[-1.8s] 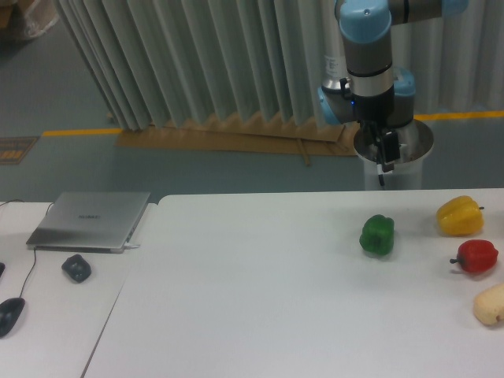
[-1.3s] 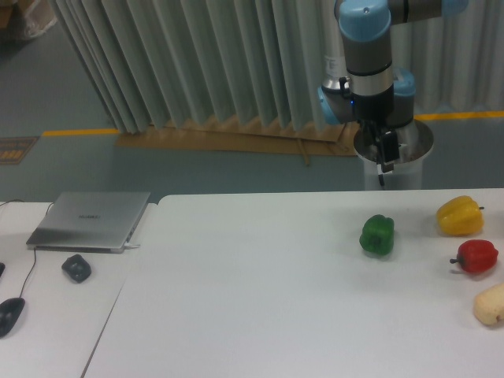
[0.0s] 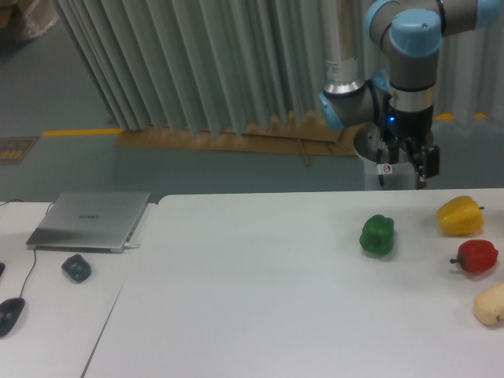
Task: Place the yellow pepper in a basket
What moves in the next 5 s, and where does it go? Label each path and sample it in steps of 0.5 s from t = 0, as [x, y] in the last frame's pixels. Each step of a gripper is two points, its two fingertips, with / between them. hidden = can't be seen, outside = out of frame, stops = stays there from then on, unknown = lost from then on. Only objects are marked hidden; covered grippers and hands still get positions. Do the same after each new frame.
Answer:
gripper: [423, 185]/[397, 163] [444, 200]/[416, 178] [452, 203]/[420, 182] [447, 210]/[416, 188] [422, 204]/[398, 178] [462, 205]/[436, 178] [480, 206]/[458, 176] [476, 219]/[457, 188] [479, 224]/[464, 193] [473, 220]/[458, 189] [474, 226]/[460, 194]

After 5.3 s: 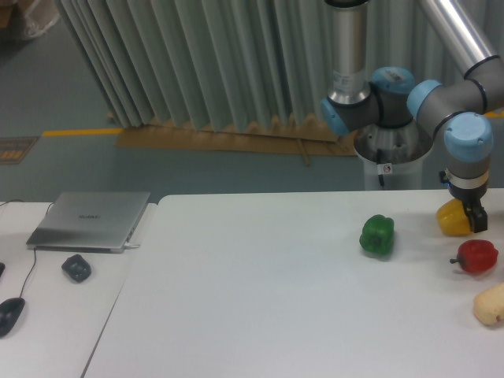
gripper: [476, 227]/[462, 195] [477, 227]/[464, 201] [474, 219]/[470, 211] [471, 219]/[467, 209] [471, 214]/[471, 214] [479, 229]/[462, 197] [468, 215]/[468, 215] [479, 228]/[461, 197] [479, 228]/[461, 197] [476, 225]/[459, 194] [470, 214]/[467, 210]

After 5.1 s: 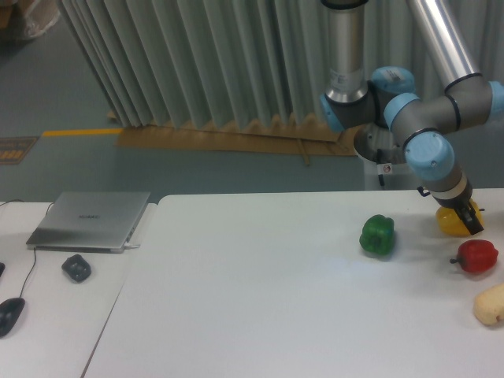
gripper: [468, 212]/[468, 212] [475, 230]/[457, 199] [476, 230]/[457, 199] [468, 216]/[466, 213] [475, 229]/[457, 198] [473, 229]/[456, 198] [472, 228]/[455, 197] [475, 212]/[457, 183] [444, 203]/[425, 178] [412, 171]/[396, 146] [397, 163]/[384, 137]

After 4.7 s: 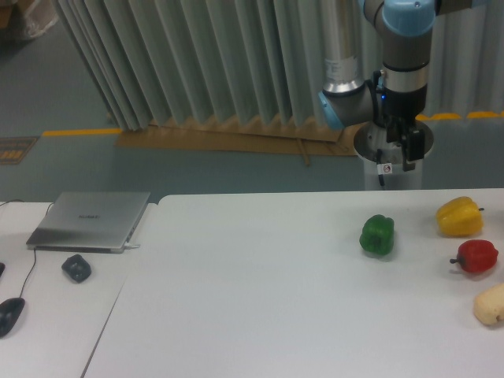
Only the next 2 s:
gripper: [405, 167]/[391, 141] [390, 163]/[379, 137] [388, 164]/[377, 137] [382, 165]/[373, 138] [382, 164]/[373, 138]

